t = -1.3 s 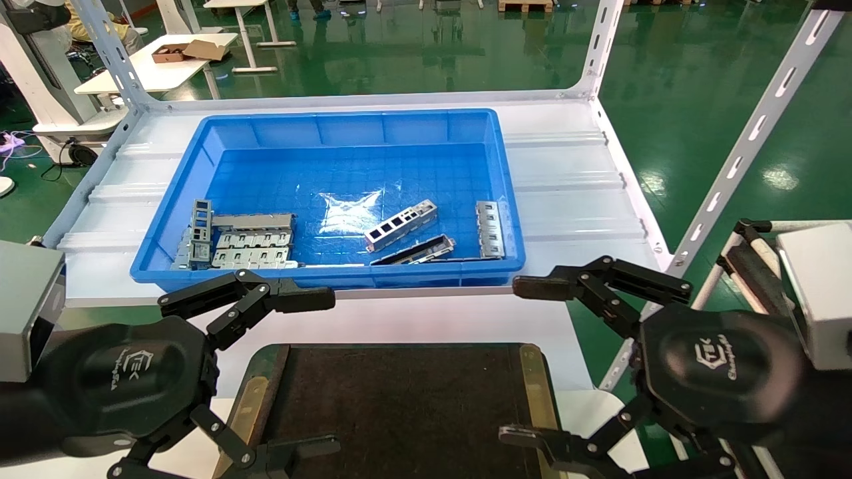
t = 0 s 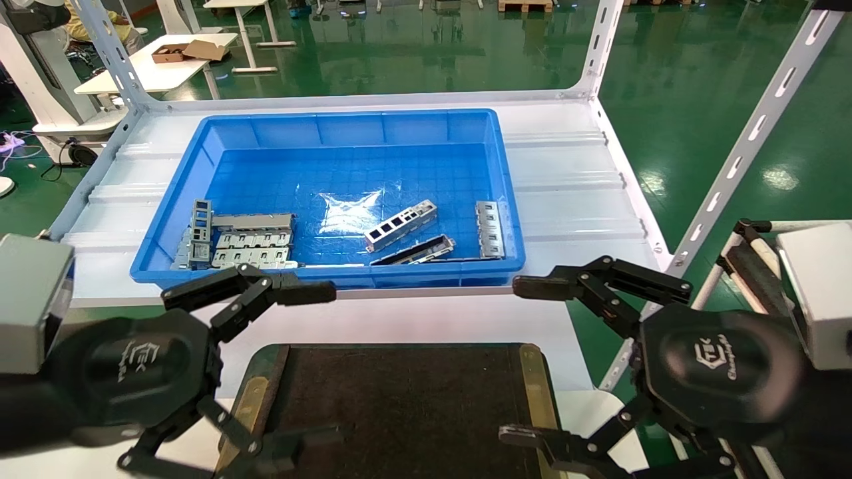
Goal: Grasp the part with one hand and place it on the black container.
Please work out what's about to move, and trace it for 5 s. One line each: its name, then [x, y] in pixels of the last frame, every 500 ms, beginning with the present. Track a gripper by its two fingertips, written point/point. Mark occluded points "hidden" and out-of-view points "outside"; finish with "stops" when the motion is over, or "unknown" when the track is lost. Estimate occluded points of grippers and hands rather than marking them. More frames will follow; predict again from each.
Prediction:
perforated silver metal part: [401, 225] [401, 225] [401, 225] [401, 225] [401, 225] [401, 225] [398, 208] [395, 187] [391, 166] [426, 239] [438, 364]
robot's left gripper: [298, 399]/[298, 287] [348, 285]/[326, 214] [386, 217]/[354, 173] [395, 214]/[362, 182] [395, 223]/[362, 195] [395, 225]/[363, 200] [389, 223]/[367, 206] [384, 208]/[375, 201] [386, 166]/[379, 160] [404, 212]/[399, 202] [415, 377]/[411, 365]
robot's right gripper: [519, 414]/[526, 300] [519, 414]/[526, 300] [519, 414]/[526, 300] [519, 414]/[526, 300] [519, 414]/[526, 300] [516, 408]/[522, 304] [505, 387]/[511, 317] [499, 362]/[502, 337] [499, 352]/[500, 346] stops

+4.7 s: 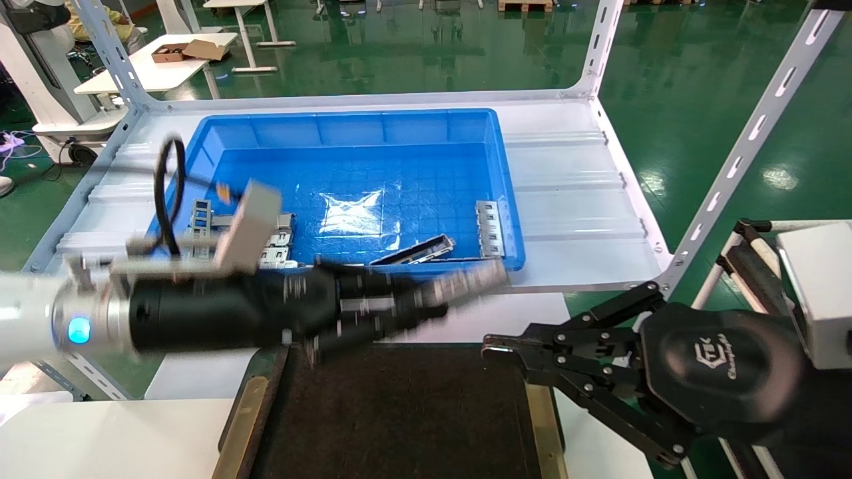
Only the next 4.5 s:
perforated silver metal part: [445, 295] [434, 410] [409, 406] [406, 398] [399, 398] [394, 399] [399, 403] stops
robot's left gripper: [412, 289]/[408, 277] [412, 406]/[406, 396] [401, 409]/[393, 406] [398, 404]/[390, 404] [390, 405]/[382, 406] [389, 407]/[380, 409] [396, 403]/[384, 406] [400, 399]/[374, 398] [398, 413]/[360, 402] [401, 433]/[364, 410]
robot's right gripper: [499, 352]/[500, 346] [499, 352]/[500, 346] [499, 352]/[500, 346] [499, 352]/[500, 346] [499, 352]/[500, 346] [499, 352]/[500, 346] [499, 358]/[501, 340] [503, 381]/[508, 322] [514, 405]/[520, 306] [519, 413]/[525, 300]

